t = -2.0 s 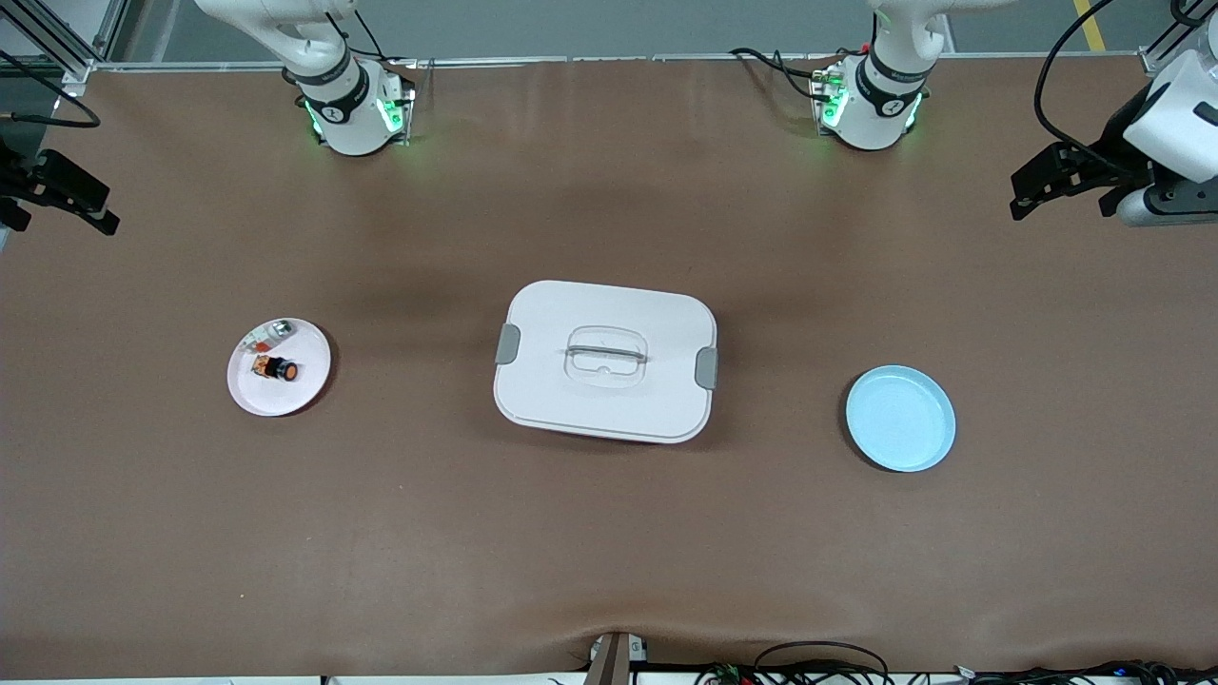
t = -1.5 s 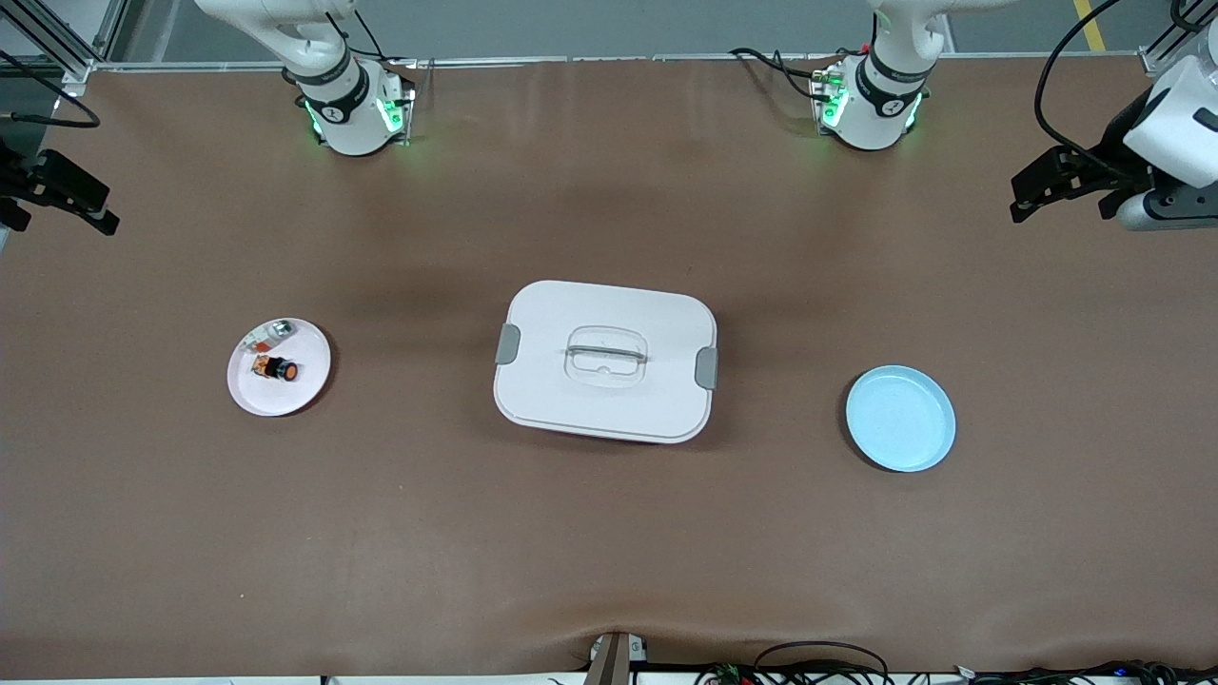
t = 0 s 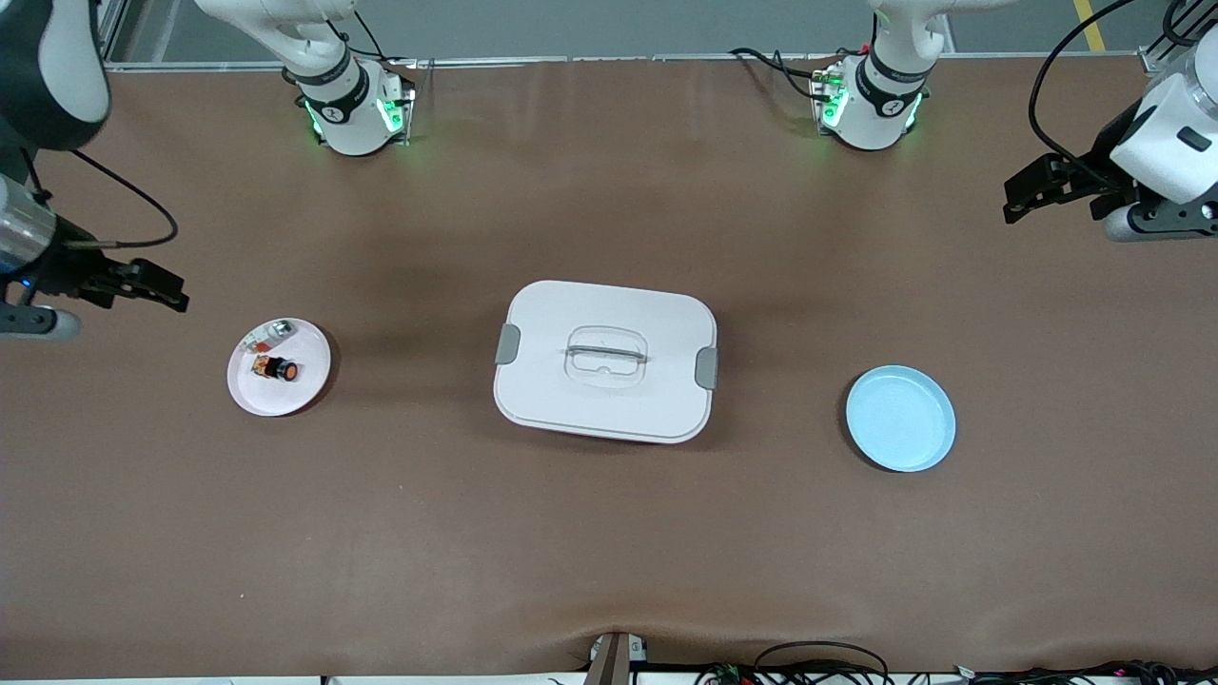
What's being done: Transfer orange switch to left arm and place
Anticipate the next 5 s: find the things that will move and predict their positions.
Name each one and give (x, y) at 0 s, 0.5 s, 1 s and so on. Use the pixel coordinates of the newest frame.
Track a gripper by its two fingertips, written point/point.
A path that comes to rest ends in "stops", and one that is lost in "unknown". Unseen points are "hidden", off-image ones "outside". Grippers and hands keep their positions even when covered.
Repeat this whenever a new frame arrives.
black and orange switch: (276, 367) (276, 367) (276, 367) (276, 367) (276, 367) (277, 367) (279, 366) (281, 365) (277, 347) (292, 318) (386, 264)
robot's left gripper: (1009, 216)/(1089, 213) (1010, 216)/(1090, 213) (1011, 217)/(1090, 214) (1011, 217)/(1091, 214) (1012, 217)/(1092, 214) (1016, 218)/(1095, 214) (1014, 227)/(1093, 223) (1015, 227)/(1094, 223) (1018, 226)/(1098, 222) (1017, 225)/(1097, 222) (932, 197)/(1008, 205)
robot's right gripper: (114, 302)/(183, 306) (170, 335)/(230, 339) (190, 363)/(243, 368) (213, 366)/(262, 372) (236, 362)/(281, 369) (246, 360)/(291, 367) (255, 360)/(295, 366) (259, 363)/(293, 366) (253, 357)/(287, 359) (254, 313)/(293, 318) (355, 250)/(396, 266)

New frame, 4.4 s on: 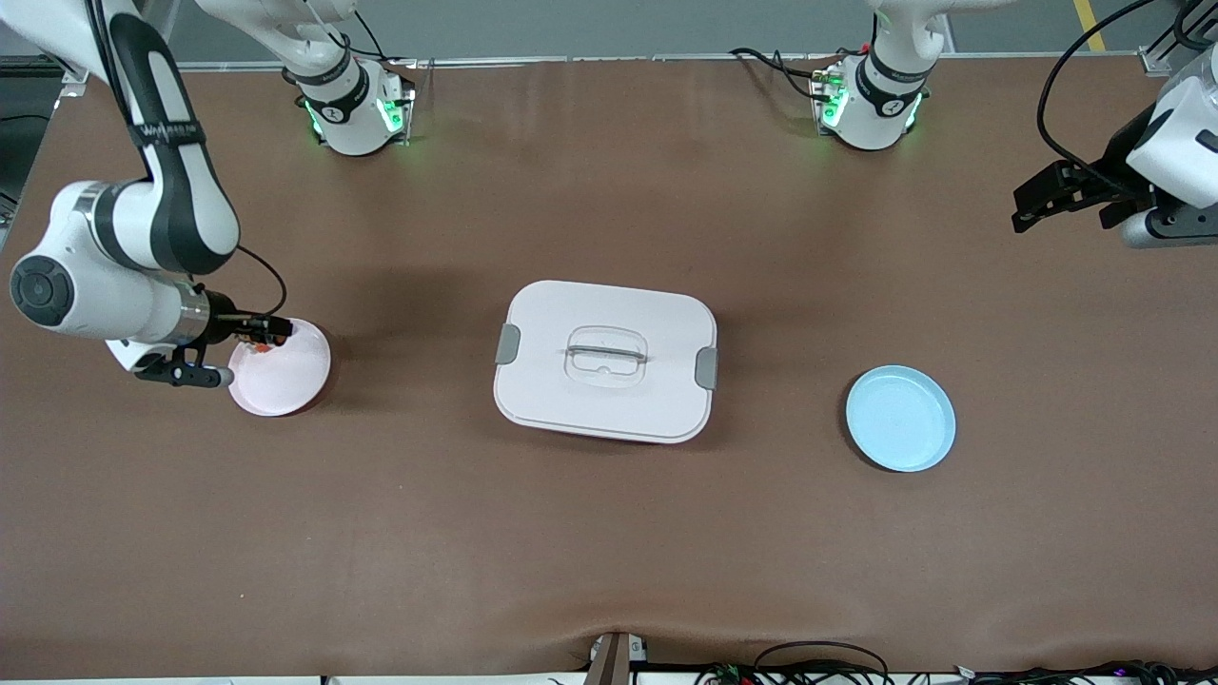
black and orange switch: (272, 329) (361, 276) (501, 223) (613, 203) (665, 207) (676, 212) (687, 217) (692, 219) (693, 219) (696, 221) (722, 250)
robot's left gripper: (1018, 226)/(1098, 222) (961, 208)/(1037, 212) (856, 159)/(923, 180) (790, 143)/(843, 168) (706, 153)/(751, 178) (684, 164)/(719, 188) (691, 187)/(719, 207) (671, 205)/(695, 222) (671, 209)/(684, 219) (671, 210)/(685, 219) (702, 235)/(717, 243)
robot's right gripper: (248, 323)/(286, 328) (324, 264)/(365, 278) (491, 185)/(527, 211) (607, 178)/(635, 213) (672, 185)/(691, 225) (690, 193)/(708, 234) (690, 194)/(707, 235) (690, 195)/(707, 236) stops

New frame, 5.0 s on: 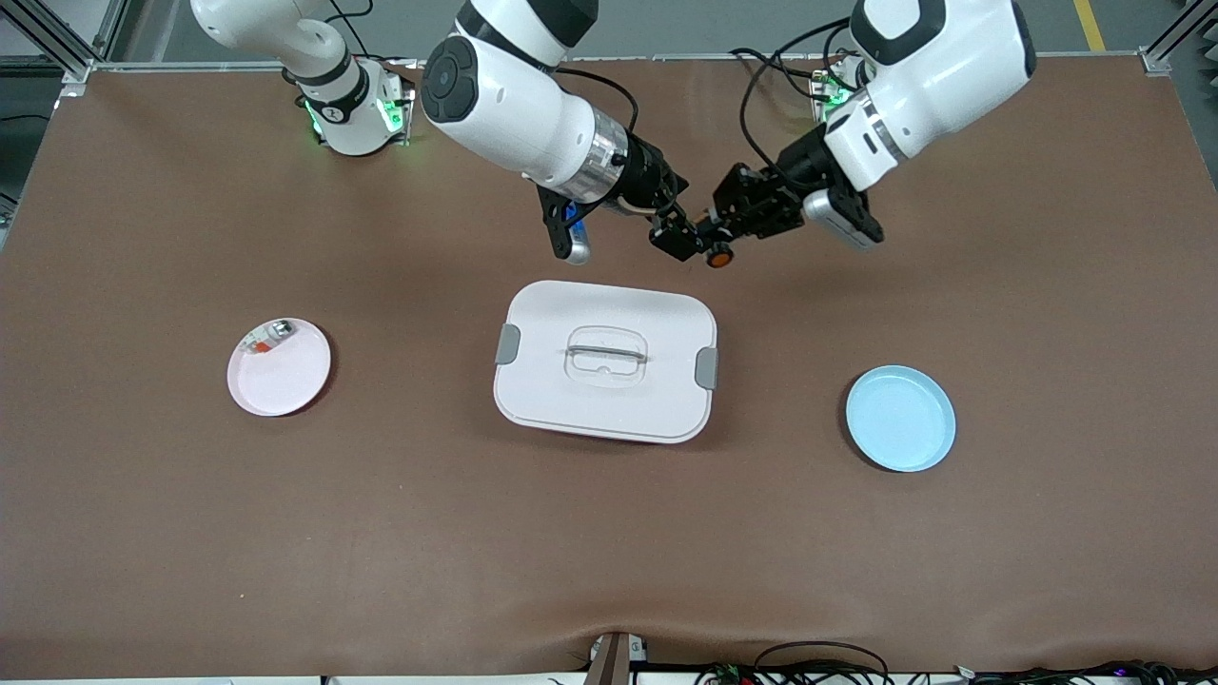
black and orange switch: (716, 247) (806, 293) (851, 326) (895, 360) (939, 393) (924, 405) (910, 409) stops
robot's left gripper: (698, 232)/(713, 240) (793, 282)/(812, 289) (885, 311)/(905, 321) (927, 342)/(943, 357) (941, 381)/(952, 399) (931, 397)/(937, 415) (921, 403)/(924, 421) (909, 401)/(914, 427) (922, 402)/(940, 452) (954, 401)/(992, 453) (979, 389)/(1039, 429)
robot's right gripper: (685, 191)/(707, 246) (664, 196)/(698, 242) (556, 212)/(604, 240) (396, 252)/(453, 261) (235, 295)/(295, 291) (135, 287)/(203, 283) (86, 250)/(161, 247) (64, 225)/(140, 224) (56, 207)/(134, 205) (53, 200)/(131, 199) (64, 200)/(140, 198)

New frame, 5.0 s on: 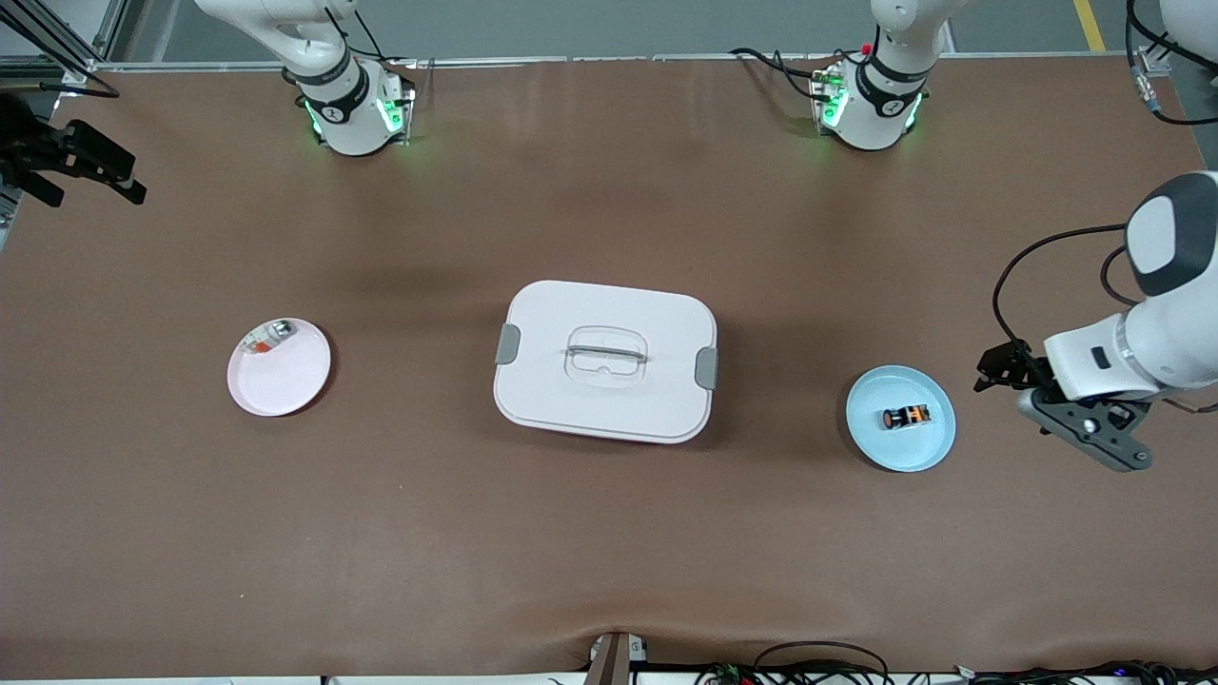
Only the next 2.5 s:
robot's left gripper: (980, 387)/(1041, 426) (1005, 361)/(1081, 376) (1017, 329)/(1098, 337) (1048, 271)/(1129, 269) (1033, 226)/(1116, 223) (1033, 214)/(1117, 213)

